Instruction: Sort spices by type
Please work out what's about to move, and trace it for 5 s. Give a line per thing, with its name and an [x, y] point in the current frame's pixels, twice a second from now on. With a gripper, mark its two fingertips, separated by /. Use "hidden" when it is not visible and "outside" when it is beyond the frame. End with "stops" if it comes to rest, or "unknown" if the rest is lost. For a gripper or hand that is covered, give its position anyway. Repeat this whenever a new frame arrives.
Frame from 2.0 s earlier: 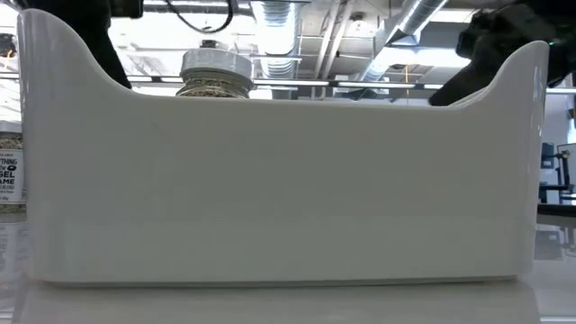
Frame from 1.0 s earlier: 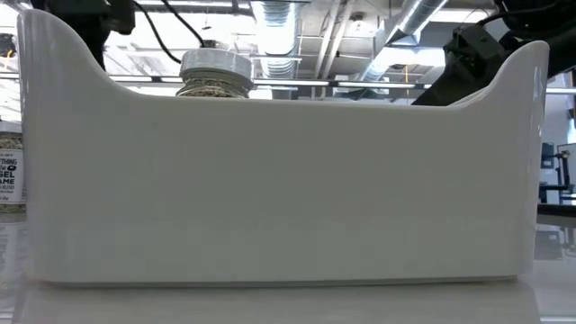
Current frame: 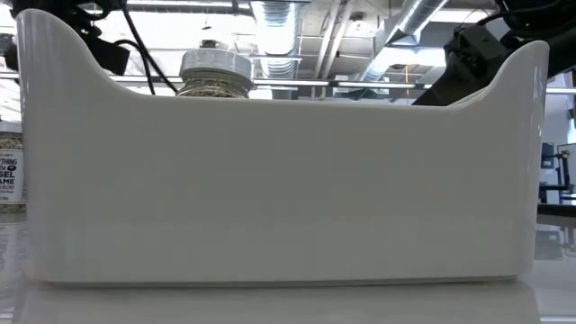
orange taco mix packet: hidden hidden hidden hidden hidden hidden hidden hidden hidden [184, 72] [241, 66]
left gripper: [76, 146]/[48, 144] [68, 147]/[58, 146] [97, 124]/[88, 123] [125, 101]/[119, 99] [136, 85]/[126, 88] [122, 78]/[98, 93] [106, 80]/[75, 102] [86, 118]/[69, 127] [98, 121]/[89, 121] [154, 72]/[148, 71] [234, 47]/[228, 46]
right gripper: [409, 105]/[416, 111] [407, 105]/[413, 111] [403, 95]/[408, 108] [398, 85]/[402, 104] [396, 80]/[399, 103] [397, 83]/[400, 105] [397, 86]/[401, 106] [397, 86]/[401, 106] [395, 78]/[399, 100] [391, 59]/[392, 84] [369, 46]/[369, 70]

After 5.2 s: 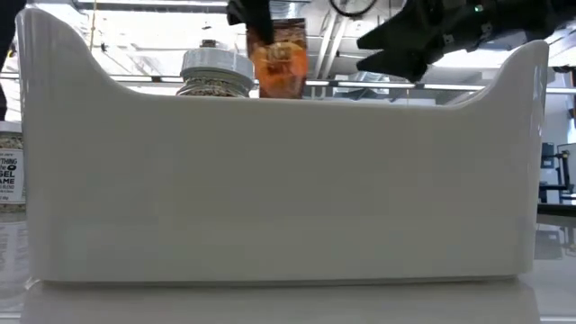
orange taco mix packet: [279, 61] [298, 61] [309, 60] [309, 62] [348, 57] [421, 39] hidden hidden hidden hidden hidden
left gripper: [272, 44]/[265, 42] [289, 42]/[283, 40] [299, 41]/[293, 39] [297, 41]/[287, 38] [295, 40]/[278, 38] outside [212, 36]/[154, 41] [210, 44]/[150, 53] [210, 46]/[146, 57] stops
right gripper: [356, 42]/[356, 65] [327, 33]/[333, 56] [307, 32]/[315, 48] [306, 43]/[312, 46] [344, 34]/[349, 37] [415, 6]/[422, 10] outside outside outside outside outside

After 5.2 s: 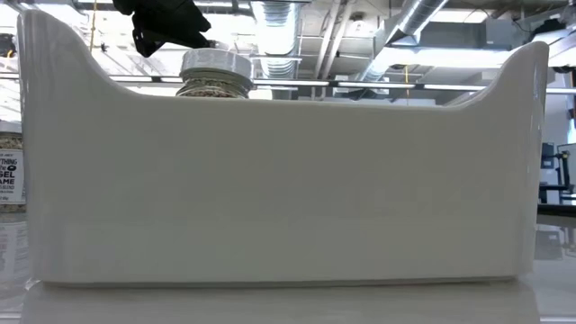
left gripper: [210, 46]/[146, 57] [210, 46]/[146, 57] [204, 51]/[144, 58] [193, 68]/[139, 68] [178, 95]/[130, 91] [172, 102]/[128, 97] stops
right gripper: outside outside outside [447, 45]/[451, 53] [403, 75]/[413, 84] [426, 124]/[439, 124] [427, 145]/[449, 145] [421, 160]/[447, 160] [415, 177]/[438, 177] [416, 179]/[436, 179] outside

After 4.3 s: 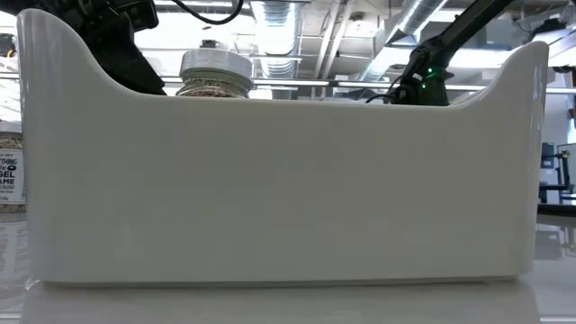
white-lidded bagel seasoning jar: [212, 144] [212, 144] [212, 144] [212, 144] [212, 144] [202, 144] [195, 144] [186, 144] [180, 144] stops
white-lidded bagel seasoning jar: hidden hidden [411, 6] [347, 43] [326, 99] [303, 115] [296, 118] [284, 114] [275, 110] [273, 119] [271, 129]
right gripper: [416, 179]/[436, 179] outside outside [364, 11]/[369, 3] [331, 87]/[334, 74] [308, 92]/[316, 83] [294, 89]/[307, 81] [280, 83]/[298, 76] [272, 78]/[292, 73] [268, 90]/[289, 84] [264, 103]/[285, 95]

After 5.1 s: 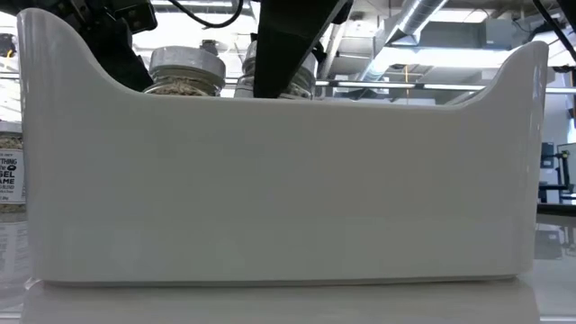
white-lidded bagel seasoning jar: [271, 131] [271, 131] [264, 137] [256, 146] stops
left gripper: [161, 100]/[120, 96] [161, 100]/[120, 96] [160, 100]/[119, 96] [159, 100]/[119, 96] [159, 100]/[119, 96] [156, 103]/[116, 99] [156, 103]/[116, 99] [154, 103]/[115, 99] [157, 100]/[118, 96] [159, 100]/[120, 96] [158, 97]/[117, 84]
right gripper: [263, 105]/[284, 97] [261, 106]/[284, 98] [256, 105]/[289, 99] [245, 104]/[296, 103] [234, 67]/[291, 97] [354, 27]/[356, 19] [390, 48]/[392, 55] [405, 70]/[408, 84] [394, 95]/[399, 103] [393, 98]/[398, 104] [392, 100]/[397, 105]

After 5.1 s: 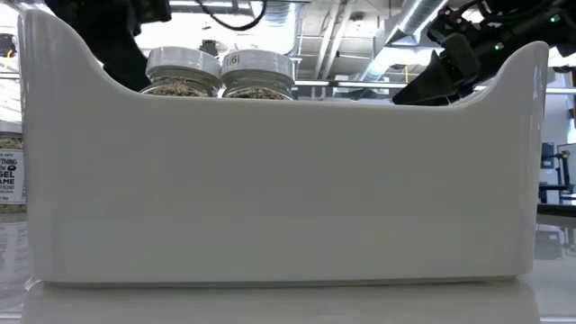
left gripper: [157, 95]/[115, 78] [79, 44]/[50, 40] outside outside outside outside outside outside outside outside outside

